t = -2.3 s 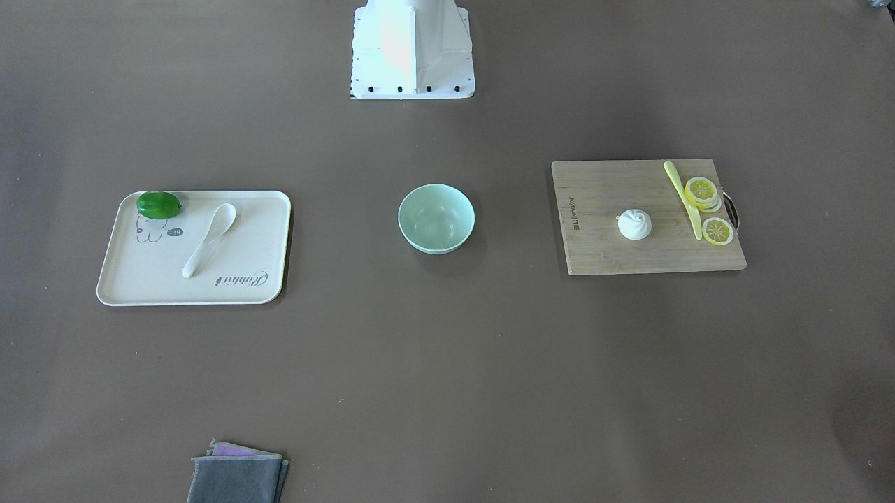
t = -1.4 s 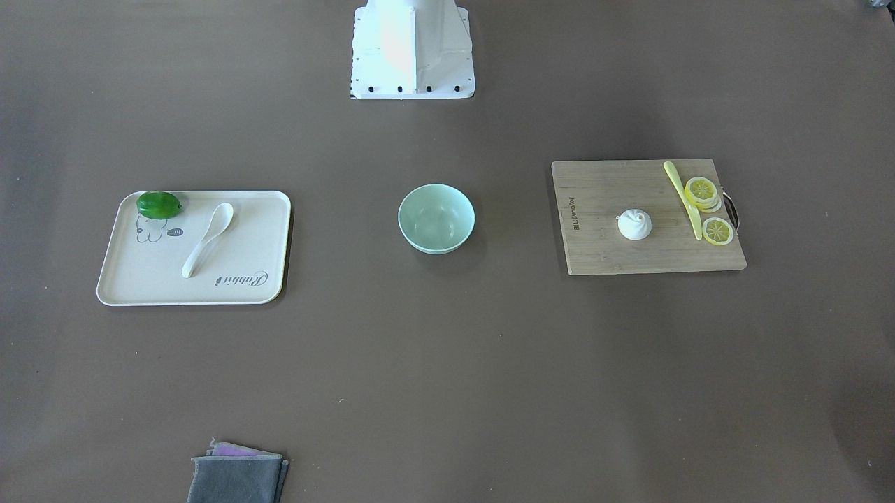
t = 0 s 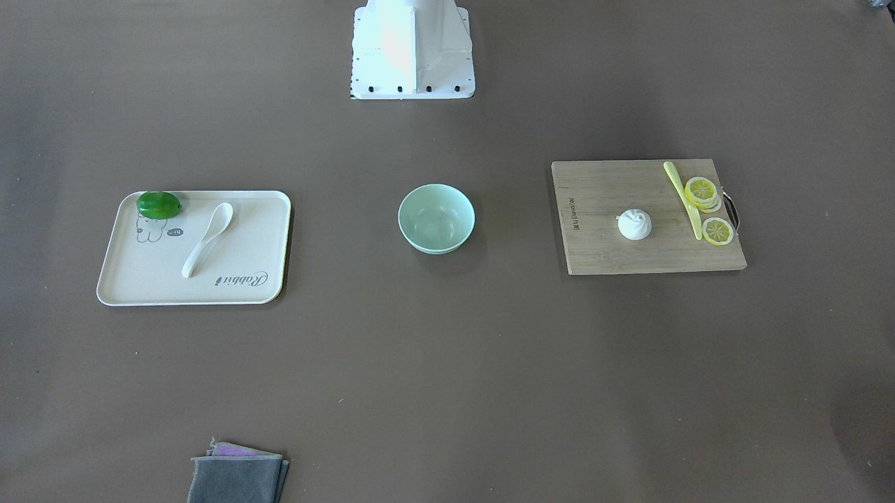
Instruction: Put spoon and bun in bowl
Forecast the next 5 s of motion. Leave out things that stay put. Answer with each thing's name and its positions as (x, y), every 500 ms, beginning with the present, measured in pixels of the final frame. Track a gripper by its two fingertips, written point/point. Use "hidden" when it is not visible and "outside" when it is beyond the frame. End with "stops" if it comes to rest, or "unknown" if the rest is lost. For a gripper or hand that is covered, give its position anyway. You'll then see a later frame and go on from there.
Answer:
robot's left gripper: outside outside outside outside outside outside/(854, 232) (894, 256)/(835, 243) (888, 261)/(830, 248) (887, 261)/(830, 248) (887, 261)/(830, 248) (864, 263)/(808, 249)
robot's right gripper: outside outside outside outside (3, 243)/outside (150, 251)/(94, 255) (213, 255)/(164, 252) (223, 250)/(178, 245) (219, 253)/(185, 249) (215, 254)/(193, 251) (212, 248)/(203, 248)

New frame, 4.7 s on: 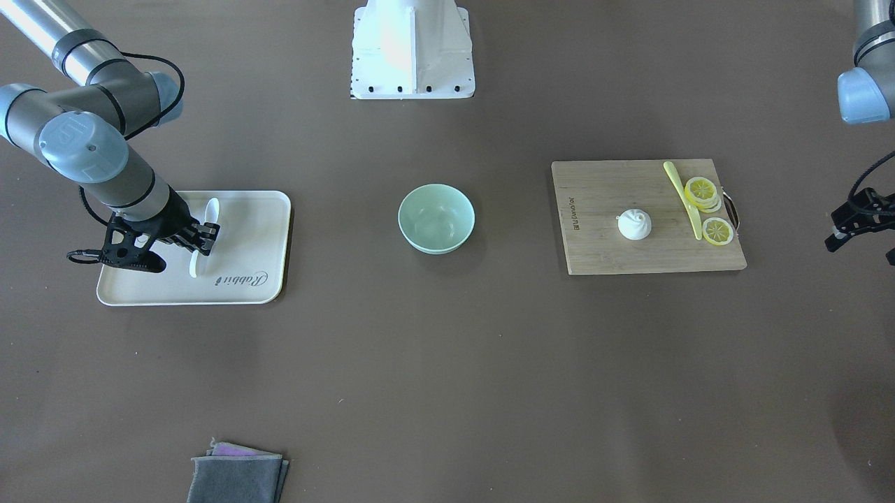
white spoon: (204, 235) (220, 231) (236, 226) (273, 232) (299, 233) (318, 231) (371, 219) (408, 215) (425, 226) (439, 235) (439, 235)
white bun: (635, 224) (635, 224) (635, 224) (635, 224) (634, 223) (631, 221) (620, 226) (603, 231) (594, 231) (579, 231) (530, 228)
robot's left gripper: (886, 261)/(829, 248) (821, 264)/(769, 249) (720, 257)/(674, 243) (665, 239)/(621, 226) (658, 226)/(620, 214) (640, 219)/(629, 216) (626, 222)/(620, 220) (609, 225)/(605, 224) (608, 226)/(603, 225) (582, 225)/(578, 223) (485, 209)/(481, 208)
robot's right gripper: (211, 252)/(200, 251) (214, 246)/(205, 245) (242, 244)/(233, 243) (278, 246)/(269, 246) (304, 255)/(295, 255) (320, 250)/(310, 250) (375, 236)/(366, 236) (414, 229)/(405, 230) (434, 235)/(424, 235) (442, 238)/(418, 240) (359, 248)/(304, 256)

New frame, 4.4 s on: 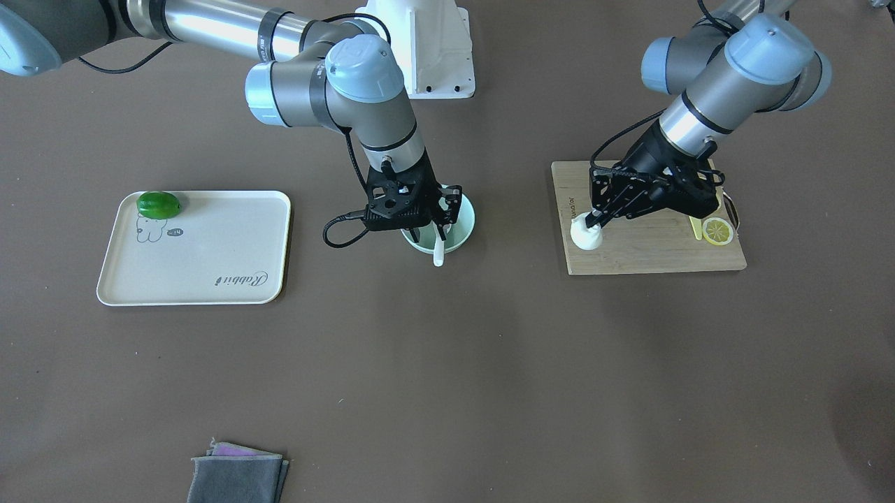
white bun: (586, 232) (537, 229) (488, 225) (444, 221) (432, 214) (425, 210) stops
robot's left gripper: (591, 226)/(586, 225) (499, 211)/(495, 210) (444, 211)/(439, 210) (458, 217)/(434, 212) (499, 226)/(450, 216) (654, 258)/(597, 251) outside/(879, 271) outside outside outside outside
robot's right gripper: (443, 237)/(422, 239) (379, 247)/(325, 254) (251, 248)/(194, 260) (142, 251)/(81, 262) outside outside outside outside stops

